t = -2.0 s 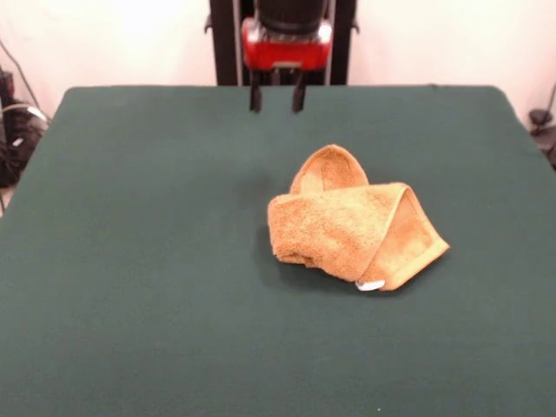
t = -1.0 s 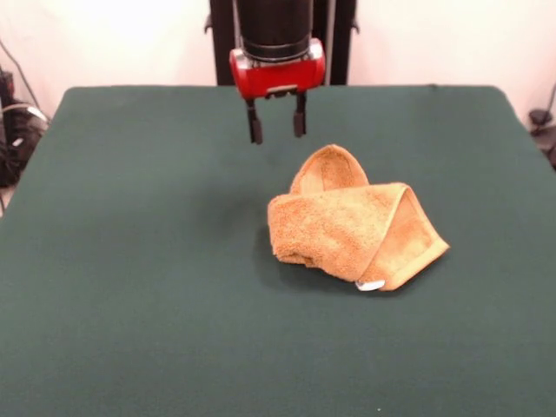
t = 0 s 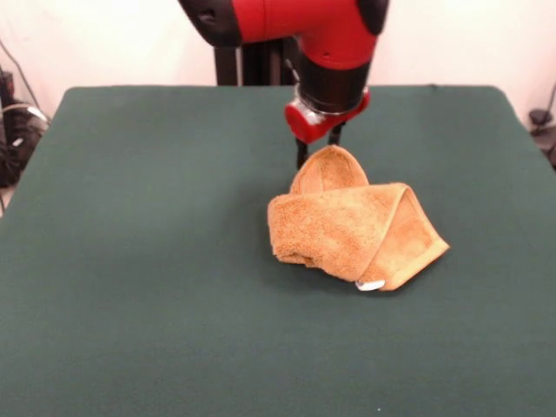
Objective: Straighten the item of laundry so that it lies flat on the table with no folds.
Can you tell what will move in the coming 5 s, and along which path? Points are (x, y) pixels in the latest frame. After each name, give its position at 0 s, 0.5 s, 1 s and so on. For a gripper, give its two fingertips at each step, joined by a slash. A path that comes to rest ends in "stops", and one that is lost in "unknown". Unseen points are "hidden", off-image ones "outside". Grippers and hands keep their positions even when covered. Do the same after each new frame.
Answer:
orange towel: (349, 226) (351, 228) (349, 230) (348, 232) (346, 236) (343, 239) (340, 240) (335, 242) (327, 242) stops
gripper: (336, 151)/(314, 165) (344, 155)/(323, 170) (338, 157)/(318, 172) (330, 155)/(311, 169) (323, 152)/(303, 165) (312, 151)/(291, 163) (303, 156)/(282, 167) (295, 162)/(273, 172) (278, 147)/(253, 155) (246, 85)/(218, 87) (262, 89)/(236, 92)

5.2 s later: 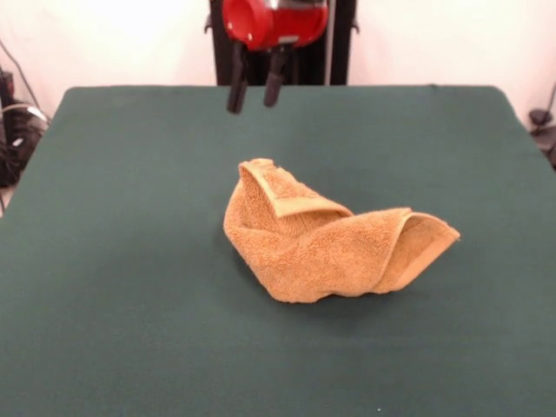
gripper: (273, 113)/(248, 119) (263, 160)/(236, 168) (245, 174)/(215, 183) (259, 179)/(228, 189) (283, 180)/(251, 192) (277, 174)/(243, 187) (279, 180)/(247, 192) (321, 197)/(293, 211) (323, 210)/(297, 225) (319, 212)/(293, 227) (317, 211)/(292, 226)

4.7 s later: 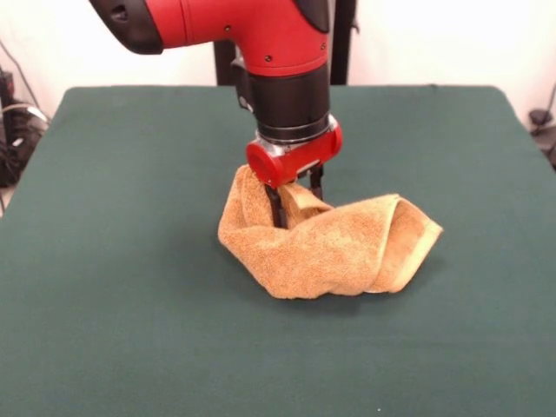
orange towel: (320, 242) (320, 242) (320, 242) (320, 242) (319, 241) (317, 239) (290, 223) (246, 204) (239, 176) (258, 154) (275, 144)
gripper: (319, 212)/(293, 227) (315, 211)/(290, 225) (302, 202)/(273, 215) (291, 201)/(277, 207) (286, 203)/(286, 203) (284, 202)/(284, 202) (271, 156)/(270, 156) (234, 74)/(233, 74) outside outside outside

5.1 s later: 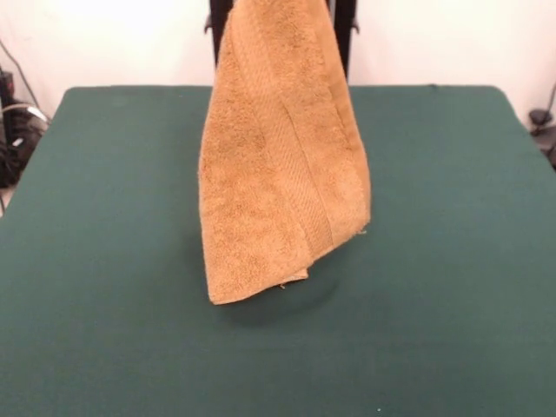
orange towel: (279, 142) (193, 134) (73, 143) (50, 141) (66, 133) (173, 145) (340, 181) (360, 200) (336, 212) (351, 223) (374, 221)
gripper: outside outside outside outside outside outside outside (434, 31)/(434, 31) (386, 74)/(385, 74) (421, 99)/(421, 99) (455, 89)/(454, 89)

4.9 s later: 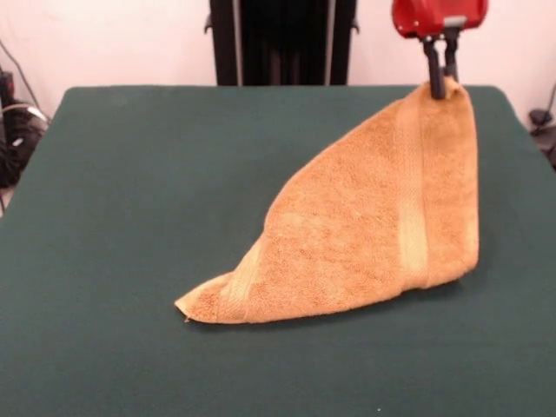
orange towel: (369, 225) (393, 204) (444, 197) (474, 227) (466, 251) (464, 263) (474, 258) (475, 256) (459, 260) (446, 254) (453, 253)
gripper: (452, 95)/(451, 95) (466, 50)/(466, 50) outside outside (517, 170)/(517, 170) (491, 184)/(491, 184) (531, 153)/(531, 153) (549, 145)/(549, 145) (475, 175)/(474, 175) (441, 164)/(440, 164) (465, 159)/(465, 159)

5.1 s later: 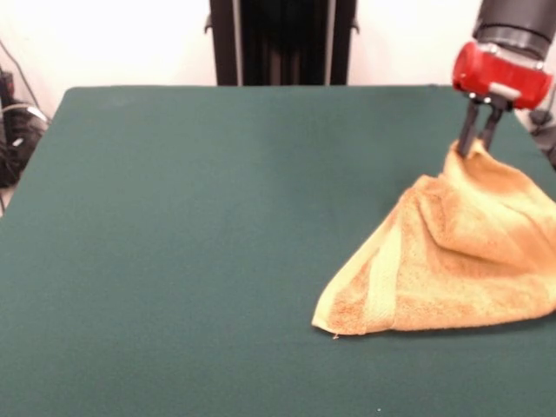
orange towel: (455, 253) (472, 258) (480, 262) (474, 260) (472, 258) stops
gripper: (475, 158)/(474, 158) (533, 164)/(533, 164) (554, 179)/(541, 174) (543, 186)/(512, 172) (534, 146)/(499, 131) (464, 72)/(421, 53) (353, 72)/(308, 54) (326, 117)/(282, 105) (365, 141)/(319, 133) (404, 161)/(357, 160) (406, 171)/(396, 172)

